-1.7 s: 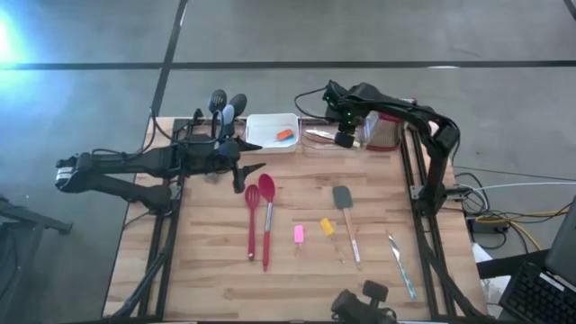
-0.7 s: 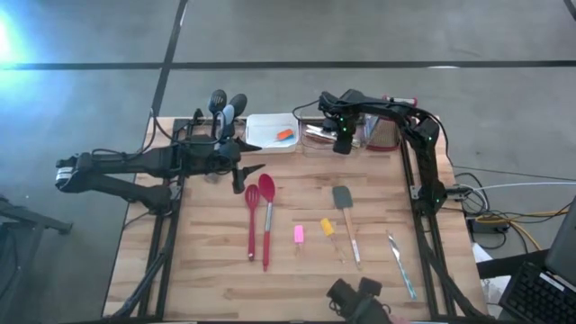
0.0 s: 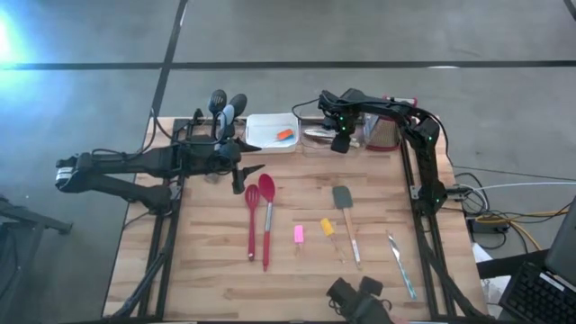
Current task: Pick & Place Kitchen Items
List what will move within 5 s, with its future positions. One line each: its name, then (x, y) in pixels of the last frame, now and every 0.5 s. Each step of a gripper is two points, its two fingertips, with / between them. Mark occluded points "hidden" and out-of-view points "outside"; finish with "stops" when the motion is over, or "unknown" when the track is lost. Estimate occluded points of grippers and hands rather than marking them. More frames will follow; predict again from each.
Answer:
small yellow spatula: (333, 239) (333, 239) (333, 239) (333, 239) (333, 239) (333, 239) (334, 238) (336, 236) (334, 234) (327, 224) (311, 202)
robot's left gripper: (261, 149)/(264, 164) (261, 149)/(264, 164) (259, 152)/(263, 167) (254, 159)/(258, 173) (255, 162)/(258, 176) (255, 163)/(259, 176) (255, 162)/(259, 176) (255, 163)/(259, 176) (255, 163)/(259, 176) (255, 163)/(259, 176) (270, 162)/(272, 176)
robot's right gripper: (344, 143)/(346, 137) (340, 134)/(344, 128) (335, 148)/(339, 142) (337, 189)/(339, 184) (344, 215)/(347, 210) (331, 229)/(335, 219) (325, 235)/(329, 222) (323, 234)/(326, 227) (320, 231)/(321, 230) (311, 221)/(311, 220) (294, 193)/(294, 192)

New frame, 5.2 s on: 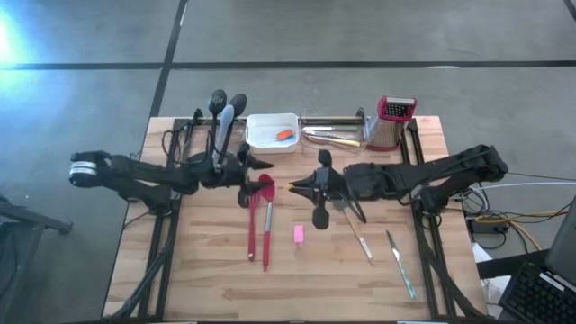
small yellow spatula: (304, 194) (300, 191) (299, 190) (295, 184) (281, 156) (267, 127) (268, 126) (271, 130) stops
robot's left gripper: (274, 166)/(274, 181) (303, 180)/(300, 196) (308, 192)/(307, 194) (308, 192)/(307, 193) (286, 162)/(286, 163) (265, 125)/(265, 126) (269, 131)/(269, 132) (266, 136)/(266, 137) (267, 130)/(269, 135) (273, 117)/(275, 123) (265, 150)/(266, 155)
robot's right gripper: (290, 188)/(290, 187) (289, 184)/(289, 183) (289, 185)/(289, 184) (290, 187)/(291, 180) (330, 190)/(333, 179) (332, 193)/(335, 183) stops

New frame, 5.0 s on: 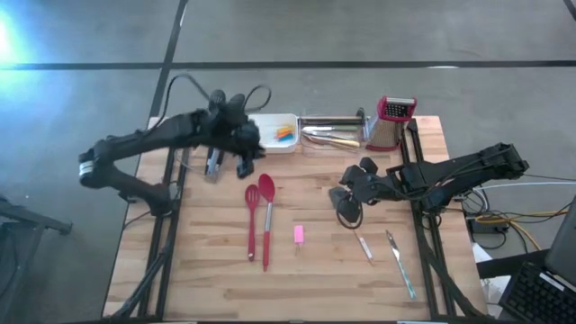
red slotted spoon: (252, 220) (252, 220) (252, 220) (252, 220) (251, 219) (247, 214) (242, 204) (233, 161) (225, 143) (217, 135) (214, 132)
robot's left gripper: (265, 150)/(266, 155) (247, 189)/(250, 192) (242, 197)/(249, 200) (246, 208)/(255, 213) (247, 207)/(255, 210) (248, 205)/(250, 206) (246, 196)/(248, 197) (241, 154)/(243, 156) (214, 109)/(216, 110) (215, 118)/(217, 119) (215, 123)/(217, 124)

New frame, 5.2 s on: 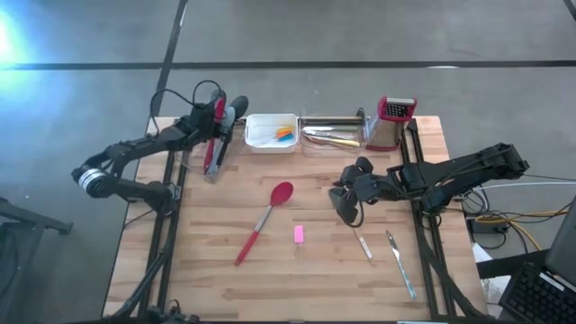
robot's left gripper: (215, 125)/(219, 126) (210, 122)/(220, 124) (222, 123)/(229, 126) (238, 146)/(244, 153) (254, 182)/(257, 191) (254, 188)/(258, 197) (255, 184)/(259, 193) (255, 184)/(259, 193) (255, 184)/(259, 193) (255, 184)/(259, 193) (253, 179)/(257, 189)
robot's right gripper: (331, 190)/(333, 186) (331, 190)/(333, 186) (331, 191)/(333, 187) (335, 195)/(337, 192) (338, 206)/(340, 203) (353, 211)/(355, 209) (347, 216)/(352, 211) (347, 216)/(353, 210) (347, 217)/(352, 213) (348, 216)/(349, 215) (338, 213)/(340, 211)

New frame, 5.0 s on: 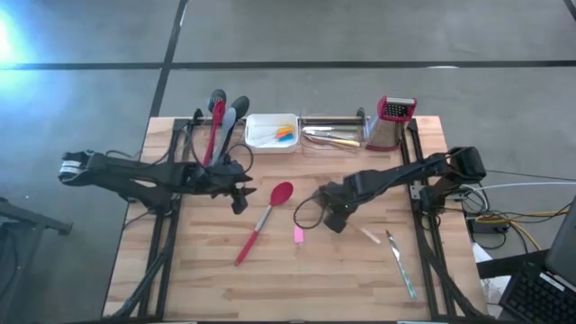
gray spatula with wooden handle: (344, 215) (337, 163) (309, 157) (291, 174) (277, 178) (271, 181) (270, 179) (271, 179) (274, 169) (255, 141) (241, 115)
robot's left gripper: (253, 179)/(257, 189) (243, 164)/(247, 173) (256, 157)/(261, 167) (278, 169)/(279, 181) (292, 175)/(291, 188) (294, 179)/(292, 192) (294, 174)/(294, 187) (295, 178)/(295, 184) (292, 179)/(291, 184) (258, 133)/(260, 138) (240, 118)/(242, 121)
robot's right gripper: (338, 213)/(340, 211) (333, 162)/(334, 160) (307, 158)/(308, 156) (287, 181)/(288, 178) (285, 181)/(285, 178) (285, 181)/(285, 179) (283, 182)/(283, 179) (283, 182)/(283, 179) (296, 183)/(297, 177) (330, 189)/(332, 180) (333, 193)/(335, 184)

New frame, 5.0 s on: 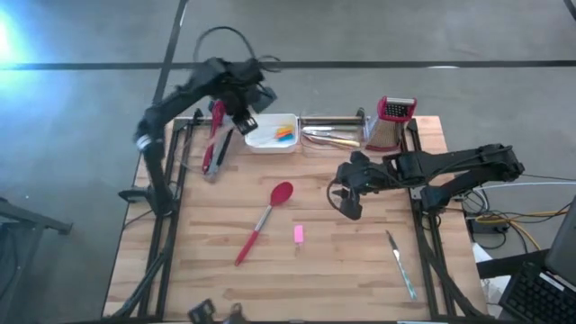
gray spatula with wooden handle: (241, 115) (248, 126) (249, 127) (253, 132) (255, 135) (256, 137) stops
robot's left gripper: (240, 118)/(242, 121) (246, 125)/(247, 128) (246, 126)/(247, 130) (252, 131)/(253, 134) (252, 127)/(254, 136) (252, 109)/(256, 120) (249, 131)/(256, 140) (257, 191)/(264, 199) (257, 204)/(264, 210) (258, 221)/(265, 226) (260, 225)/(263, 227)

